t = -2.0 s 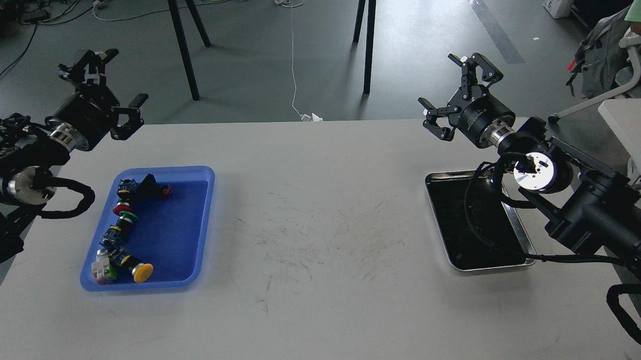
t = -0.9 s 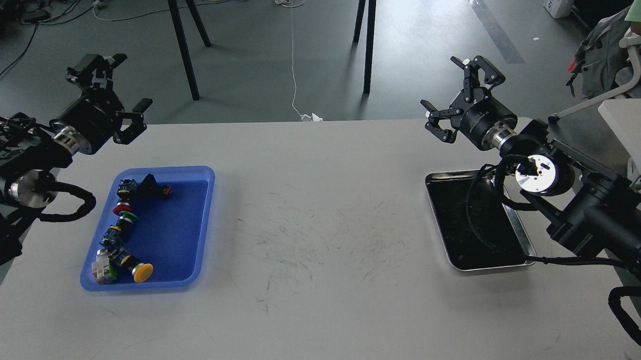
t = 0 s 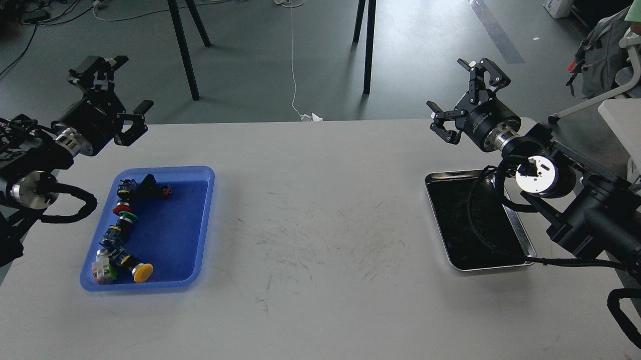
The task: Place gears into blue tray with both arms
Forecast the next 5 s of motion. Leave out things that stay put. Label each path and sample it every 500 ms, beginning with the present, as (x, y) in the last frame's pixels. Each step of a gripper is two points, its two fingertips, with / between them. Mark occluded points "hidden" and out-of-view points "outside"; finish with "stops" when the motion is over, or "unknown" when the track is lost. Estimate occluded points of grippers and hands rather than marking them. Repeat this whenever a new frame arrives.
robot's left gripper: (123, 60)/(149, 100) (122, 59)/(148, 100) (121, 58)/(147, 99) (119, 60)/(145, 100) (116, 59)/(142, 99) stops
robot's right gripper: (461, 63)/(432, 101) (466, 64)/(438, 103) (489, 55)/(465, 97) (474, 55)/(453, 98) (485, 86)/(479, 126) (484, 119)/(508, 145) (478, 165)/(514, 166) (453, 195)/(487, 189) (452, 205)/(480, 200) (456, 209)/(480, 203) (459, 210)/(472, 205)

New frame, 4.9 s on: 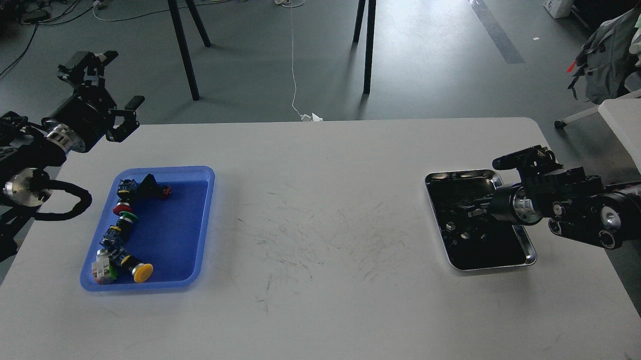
small black gear: (468, 209) (468, 209) (421, 163) (320, 170) (285, 192) (284, 212) (284, 220) stops
robot's left gripper: (113, 55)/(139, 96) (112, 56)/(139, 96) (100, 52)/(127, 93) (74, 47)/(104, 89) (70, 45)/(100, 88) (69, 45)/(99, 88) (49, 46)/(85, 89) (22, 47)/(64, 88) (9, 69)/(56, 106) outside/(45, 106) (19, 100)/(63, 133)
robot's right gripper: (459, 209)/(474, 205) (461, 210)/(467, 208) (419, 162)/(421, 162) (314, 158)/(315, 158) (279, 192)/(279, 192) (287, 212)/(288, 212) (286, 223)/(286, 223) (281, 224)/(287, 218) (276, 222)/(286, 210) (269, 213)/(288, 194) (267, 136)/(292, 131)

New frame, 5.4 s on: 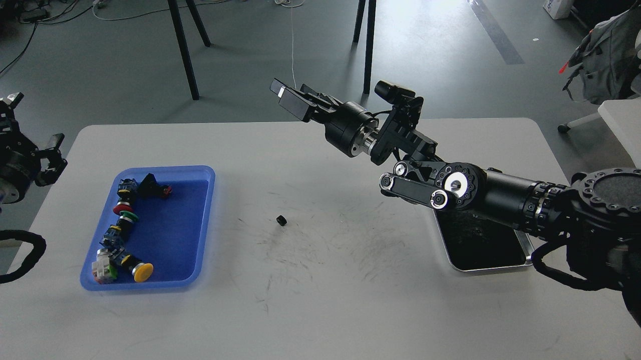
robot's left gripper: (21, 96)/(62, 132) (38, 67)/(66, 112) (120, 105)/(126, 142) (169, 123)/(160, 148) (200, 116)/(186, 131) (230, 167)/(208, 162) (263, 206)/(241, 187) (288, 218)/(266, 196) (304, 229)/(283, 206) (293, 231)/(273, 210) (296, 229)/(277, 210)
robot's right gripper: (271, 94)/(298, 97) (303, 45)/(326, 59) (353, 33)/(372, 52) (432, 17)/(443, 44) (492, 27)/(496, 59) (509, 25)/(512, 58) (541, 49)/(534, 85) (548, 51)/(540, 87) (546, 52)/(540, 88) (542, 53)/(535, 89) (541, 53)/(535, 89)

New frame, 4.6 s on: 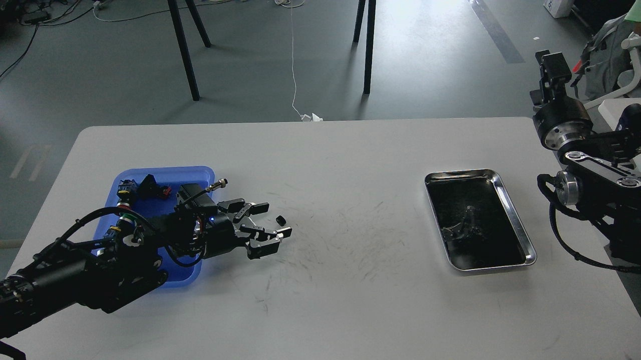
small black gear: (281, 220) (281, 220) (281, 220) (281, 220) (281, 220) (271, 218) (218, 201) (166, 202) (154, 211) (157, 217) (159, 229)
robot's left gripper: (291, 230)/(271, 209) (297, 228)/(278, 209) (298, 226)/(279, 209) (295, 226)/(281, 212) (289, 224)/(281, 216) (281, 222)/(275, 217) (228, 202)/(222, 197) (168, 206)/(162, 199) (156, 215)/(150, 208) (165, 215)/(157, 206) (164, 215)/(149, 196)

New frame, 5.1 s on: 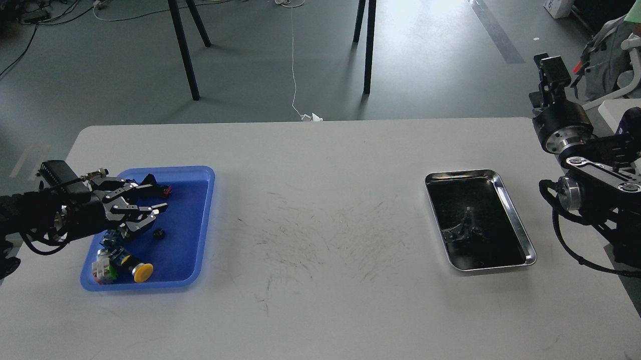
robot's left gripper: (167, 210)/(149, 189) (161, 141)/(129, 129) (90, 40)/(80, 68) (108, 26)/(108, 61) (138, 38)/(145, 74) (156, 43)/(166, 82) (150, 46)/(164, 86) (130, 51)/(153, 91) (124, 53)/(149, 93) (120, 53)/(144, 93) (117, 54)/(142, 94)
robot's right gripper: (540, 57)/(535, 91) (531, 58)/(525, 93) (484, 102)/(488, 134) (471, 145)/(490, 165) (487, 191)/(517, 189) (504, 224)/(532, 206) (500, 223)/(527, 204) (473, 231)/(496, 211) (474, 239)/(495, 218) (470, 241)/(488, 221) (468, 243)/(481, 227)

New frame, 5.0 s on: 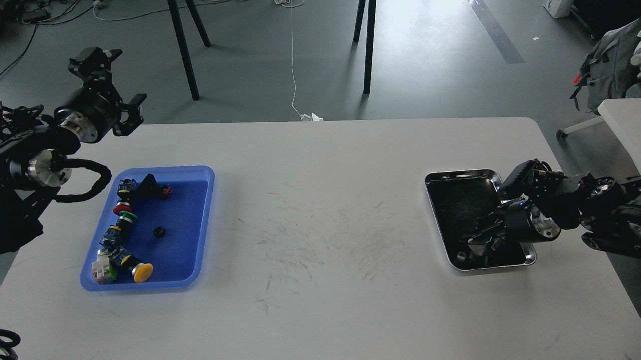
small black gear: (477, 231) (477, 231) (466, 215) (451, 193) (406, 164) (334, 153) (277, 200) (288, 210) (297, 218) stops
robot's left gripper: (117, 54)/(142, 94) (116, 54)/(140, 94) (115, 54)/(140, 94) (110, 56)/(135, 96) (97, 53)/(123, 94) (80, 50)/(107, 91) (74, 53)/(104, 93) (71, 52)/(102, 93) (69, 52)/(100, 92) (65, 49)/(100, 89) (5, 31)/(54, 71)
robot's right gripper: (468, 243)/(481, 227) (477, 243)/(485, 231) (479, 237)/(480, 235) (462, 213)/(463, 213) (422, 139)/(422, 139) (341, 136)/(341, 136) (278, 199)/(278, 198) (289, 210)/(289, 210) (297, 219)/(299, 216) (291, 224)/(301, 209) (284, 213)/(299, 191)

